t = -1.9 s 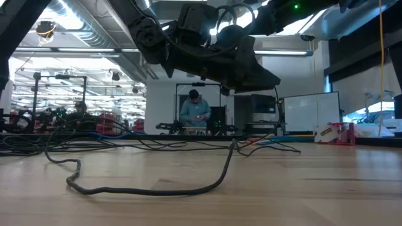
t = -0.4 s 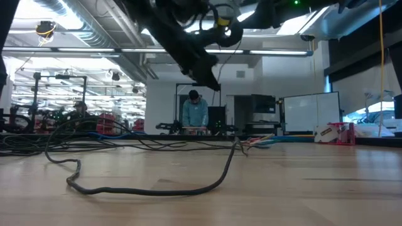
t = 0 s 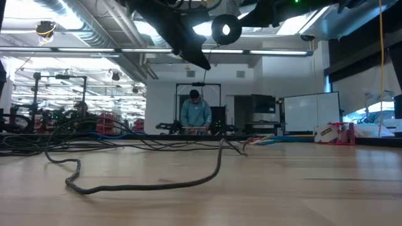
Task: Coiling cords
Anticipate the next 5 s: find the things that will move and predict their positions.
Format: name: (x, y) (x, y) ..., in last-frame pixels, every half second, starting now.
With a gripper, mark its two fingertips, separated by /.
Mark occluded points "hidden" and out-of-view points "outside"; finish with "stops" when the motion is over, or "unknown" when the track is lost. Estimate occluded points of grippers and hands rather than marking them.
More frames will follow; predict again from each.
black spool: (226, 30) (222, 16) (222, 21) (224, 25) (227, 30) (226, 24) (226, 22) stops
robot's left gripper: (207, 69)/(207, 69) (205, 74)/(206, 74) (197, 54)/(197, 54) (204, 22)/(204, 21) (206, 9)/(206, 9) outside (245, 10)/(246, 10) (245, 22)/(246, 22) (236, 26)/(241, 24) (230, 36)/(235, 34) (246, 68)/(252, 65)
robot's right gripper: (235, 25)/(235, 25) (231, 13)/(231, 13) (232, 18)/(232, 18) (233, 21)/(233, 21) (236, 27)/(236, 27) (236, 22)/(236, 22) (236, 20)/(236, 20) (235, 18)/(236, 18) stops

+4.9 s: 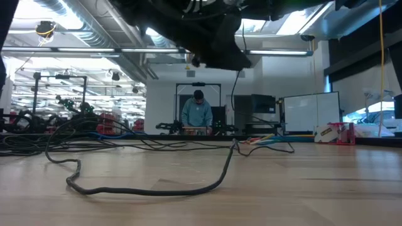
black spool: (227, 19) (227, 19) (226, 15) (226, 10) stops
robot's left gripper: (243, 68)/(249, 66) (240, 80)/(240, 80) (216, 103)/(216, 103) (247, 80)/(247, 80) (252, 82)/(252, 82) (265, 76)/(265, 76) (249, 91)/(252, 90) (207, 75)/(210, 73) (237, 61)/(243, 58) (237, 63)/(241, 62) (223, 78)/(223, 78)
robot's right gripper: (236, 17)/(236, 17) (236, 16)/(236, 16) (236, 9)/(236, 10) (235, 6)/(235, 6) (234, 1)/(234, 1) stops

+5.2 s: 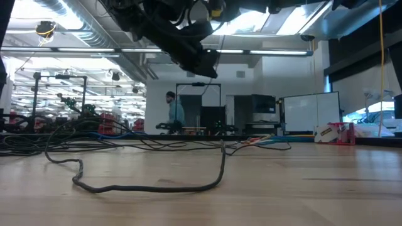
black spool: (225, 8) (223, 11) (222, 7) (226, 24) (226, 28) (226, 28) (226, 28) (226, 28) (226, 28) (226, 27) (224, 24)
robot's left gripper: (214, 77)/(214, 77) (200, 35)/(201, 35) (191, 41)/(191, 41) (199, 10)/(199, 9) (208, 25)/(208, 24) (235, 75)/(241, 72) (240, 80)/(245, 78) (237, 85)/(238, 85) (228, 72)/(228, 72) (236, 87)/(239, 85) (241, 93)/(246, 91)
robot's right gripper: (233, 3)/(233, 3) (233, 9)/(233, 9) (232, 4)/(232, 4) (236, 20)/(236, 20) (235, 24)/(235, 23) stops

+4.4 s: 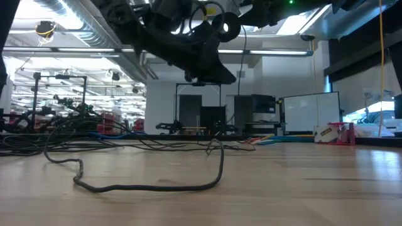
black spool: (226, 28) (224, 25) (223, 22) (222, 23) (226, 36) (229, 41) (226, 32) (222, 18) (222, 10) (224, 30) (231, 52)
robot's left gripper: (232, 82)/(236, 81) (240, 89)/(245, 87) (233, 101)/(233, 101) (212, 86)/(212, 86) (196, 43)/(196, 43) (204, 28)/(204, 28) (187, 59)/(187, 59) (190, 61)/(190, 61) (191, 59)/(191, 59) (184, 66)/(184, 66) (190, 37)/(190, 37)
robot's right gripper: (235, 23)/(235, 23) (235, 23)/(235, 23) (235, 23)/(235, 23) (231, 20)/(231, 20) (234, 31)/(234, 31) (237, 37)/(237, 37) (234, 26)/(234, 26) (232, 15)/(233, 15) (232, 5)/(232, 5) (233, 26)/(233, 25) (241, 45)/(241, 45)

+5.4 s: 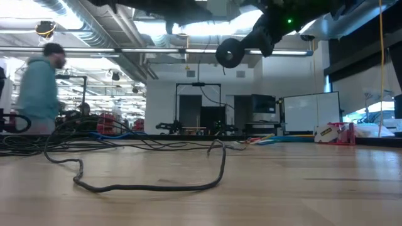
black spool: (230, 53) (225, 43) (223, 36) (223, 28) (224, 19) (226, 11) (228, 15) (231, 27) (234, 37) (235, 39) (235, 34)
robot's left gripper: (213, 17)/(213, 17) (242, 29)/(242, 29) (241, 43)/(241, 43) (237, 50)/(237, 50) (237, 53)/(237, 53) (233, 61)/(235, 60) (223, 77)/(223, 77) (204, 78)/(204, 78) (199, 54)/(199, 54) (201, 36)/(201, 36) (198, 61)/(198, 61)
robot's right gripper: (238, 48)/(238, 48) (234, 38)/(234, 38) (230, 30)/(230, 30) (232, 16)/(233, 16) (237, 9)/(237, 9) (236, 1)/(236, 2) (234, 2)/(234, 2) (238, 18)/(238, 18) (244, 37)/(244, 37) (246, 48)/(246, 48) (241, 15)/(241, 15)

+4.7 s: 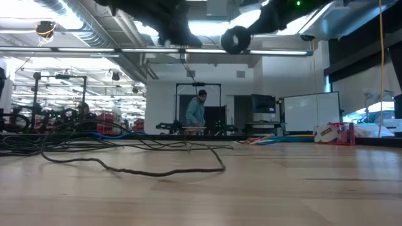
black spool: (236, 40) (235, 29) (234, 18) (231, 27) (228, 23) (226, 19) (225, 16) (223, 13) stops
robot's left gripper: (201, 48)/(201, 48) (197, 62)/(197, 62) (213, 33)/(213, 33) outside (243, 56)/(243, 56) (218, 63)/(222, 62) (218, 43)/(223, 40) (224, 31)/(229, 27) (231, 38)/(236, 37) (232, 47)/(235, 47) (227, 58)/(227, 58)
robot's right gripper: (244, 33)/(244, 33) (242, 17)/(242, 17) (243, 15)/(243, 15) (238, 21)/(238, 20) (237, 19)/(237, 19) (235, 22)/(235, 22) (231, 13)/(232, 14) (231, 12)/(231, 12) (231, 8)/(231, 8) stops

